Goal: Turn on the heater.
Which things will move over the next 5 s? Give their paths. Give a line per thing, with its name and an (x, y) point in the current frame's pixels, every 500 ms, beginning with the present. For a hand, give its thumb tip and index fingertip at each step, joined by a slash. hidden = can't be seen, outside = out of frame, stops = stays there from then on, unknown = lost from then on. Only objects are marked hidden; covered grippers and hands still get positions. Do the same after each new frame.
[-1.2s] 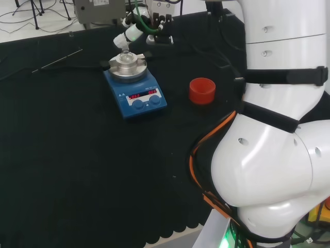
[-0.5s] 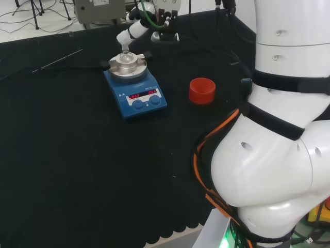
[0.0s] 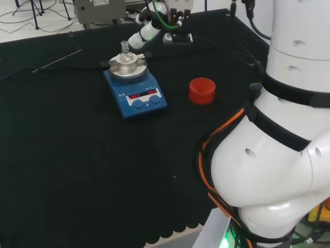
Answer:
five-fingered robot hand: (131, 43)/(139, 22) (144, 55)/(145, 29) (151, 68)/(144, 42) (158, 76)/(142, 52) (160, 80)/(141, 64) (157, 84)/(139, 73) (155, 90)/(136, 80) (153, 96)/(134, 87) (157, 98)/(137, 91) (159, 101)/(139, 94) (158, 103)/(139, 97)

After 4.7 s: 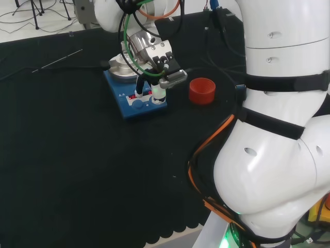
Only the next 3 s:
five-fingered robot hand: (158, 102)/(139, 96) (158, 103)/(139, 98) (157, 105)/(138, 100) (156, 107)/(137, 102) stops

